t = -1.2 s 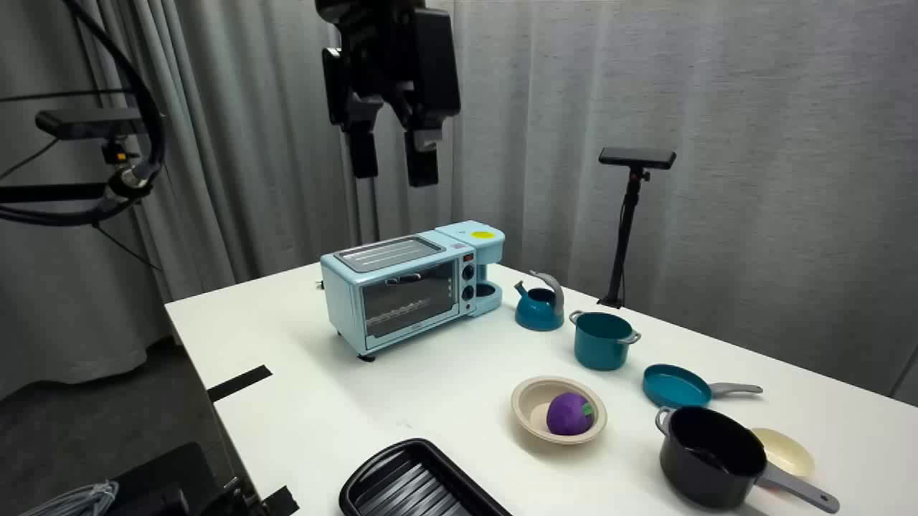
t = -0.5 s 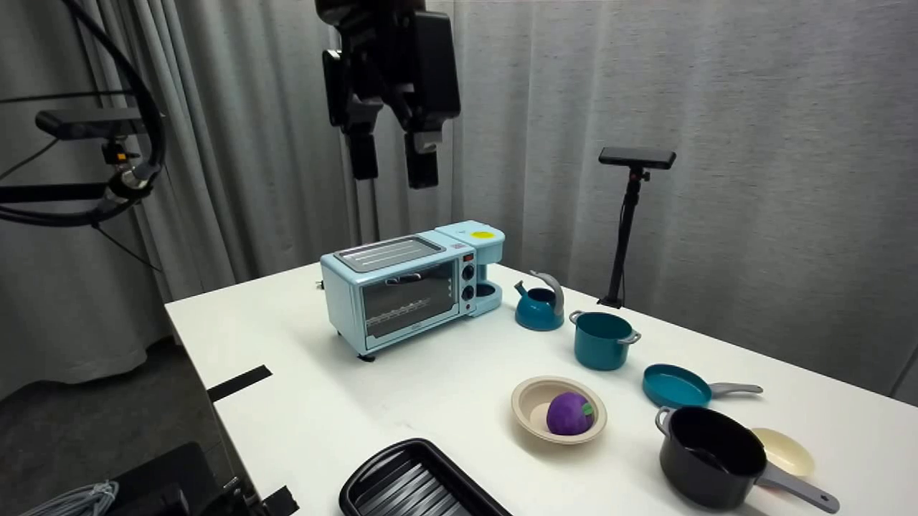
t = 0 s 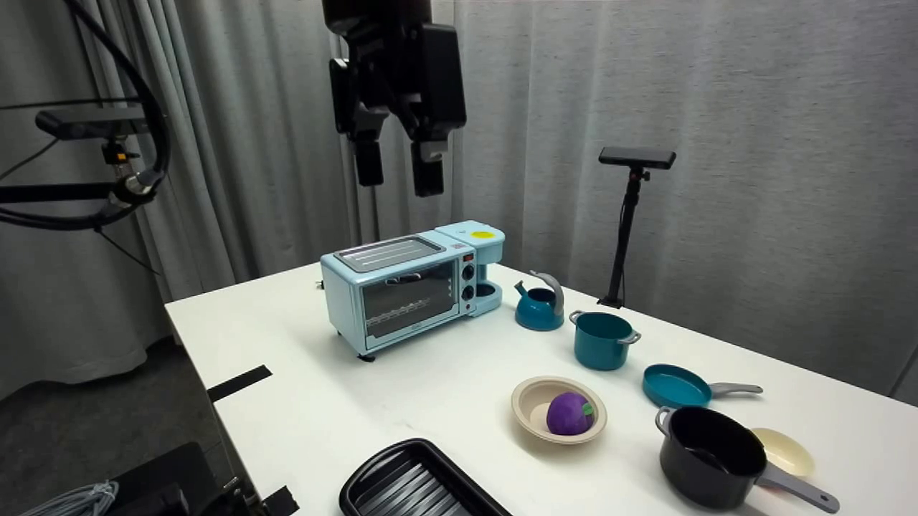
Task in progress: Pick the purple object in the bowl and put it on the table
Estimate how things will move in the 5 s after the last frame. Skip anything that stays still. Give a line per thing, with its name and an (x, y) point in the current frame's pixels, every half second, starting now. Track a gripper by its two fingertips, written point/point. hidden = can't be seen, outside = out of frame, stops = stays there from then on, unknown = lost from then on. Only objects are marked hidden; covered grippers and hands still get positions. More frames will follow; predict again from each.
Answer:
purple plush eggplant: (569, 414) (569, 414) (569, 414) (569, 414) (569, 414) (569, 414) (569, 414) (569, 414) (572, 415) (557, 386) (528, 337)
gripper: (429, 196)/(376, 187) (496, 280)/(441, 259) (544, 343)/(494, 317) (558, 353)/(510, 328) (561, 376)/(517, 350) (575, 407)/(536, 379) (601, 422)/(561, 394) (603, 418)/(565, 392) (588, 419)/(569, 405) (599, 391)/(592, 386) (542, 337)/(537, 333)

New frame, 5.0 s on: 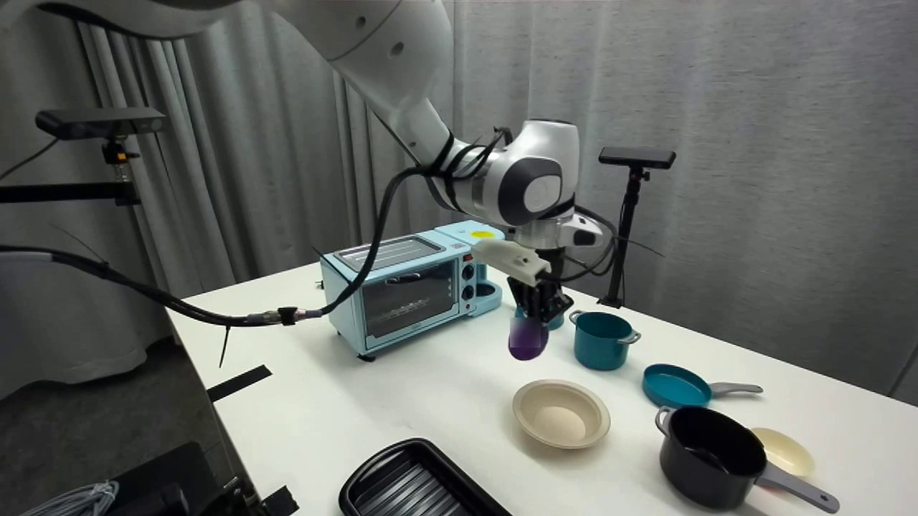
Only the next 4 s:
purple plush eggplant: (528, 337) (473, 340) (459, 356) (469, 368) (484, 373) stops
gripper: (542, 337)/(537, 333) (472, 329)/(468, 326) (465, 352)/(461, 349) (483, 363)/(465, 350) (495, 361)/(462, 336) (499, 346)/(466, 320) stops

